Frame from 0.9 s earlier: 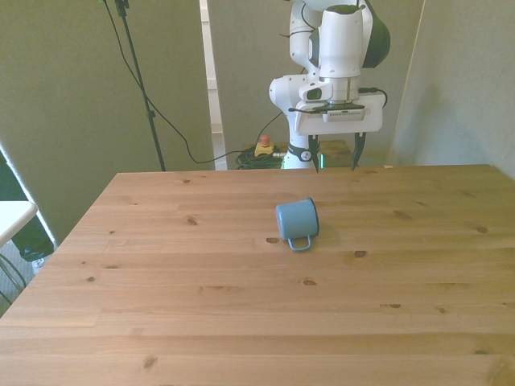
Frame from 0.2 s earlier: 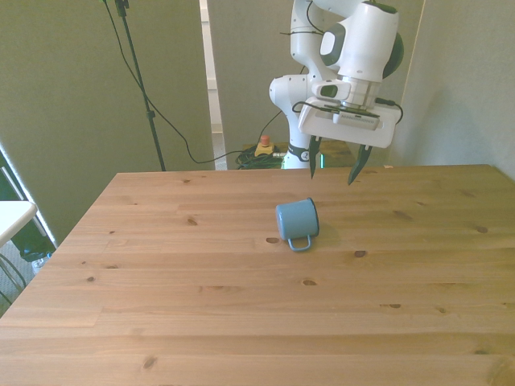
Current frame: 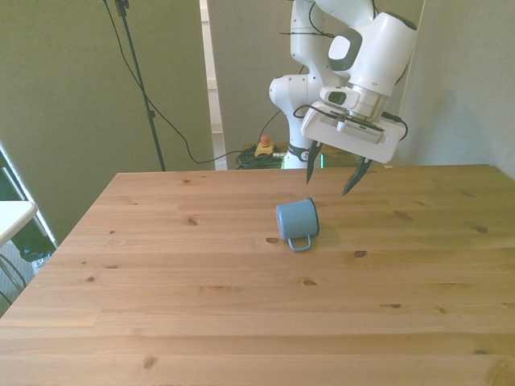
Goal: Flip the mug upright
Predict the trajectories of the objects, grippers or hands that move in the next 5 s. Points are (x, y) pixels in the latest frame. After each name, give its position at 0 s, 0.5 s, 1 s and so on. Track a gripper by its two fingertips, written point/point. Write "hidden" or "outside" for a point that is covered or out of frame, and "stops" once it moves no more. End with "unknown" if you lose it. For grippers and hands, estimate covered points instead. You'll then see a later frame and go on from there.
blue enamel mug: (298, 222) (298, 222) (298, 222) (297, 222) (297, 223) (297, 223) (295, 224) (294, 224) (301, 221) (310, 216) (336, 211)
gripper: (309, 180)/(343, 191) (311, 188)/(342, 203) (295, 189)/(323, 208) (282, 182)/(307, 205) (288, 189)/(312, 214) (281, 196)/(305, 221) (280, 196)/(303, 221) (286, 202)/(299, 216) (293, 205)/(295, 208) (299, 204)/(299, 204) (311, 184)/(311, 184)

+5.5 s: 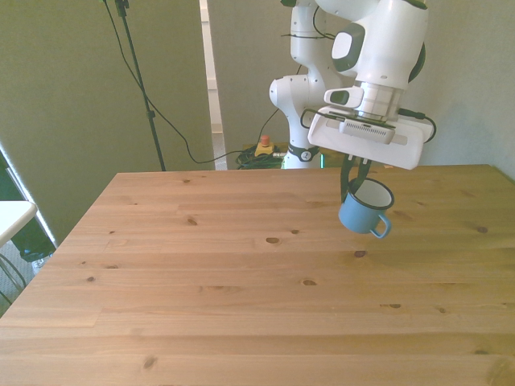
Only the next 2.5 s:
blue enamel mug: (366, 207) (376, 220) (378, 228) (377, 237) (381, 240) (381, 240)
gripper: (345, 200)/(345, 200) (355, 214)/(355, 214) (357, 219)/(357, 219) (357, 228)/(357, 228) (360, 229)/(360, 229) (356, 216)/(368, 221)

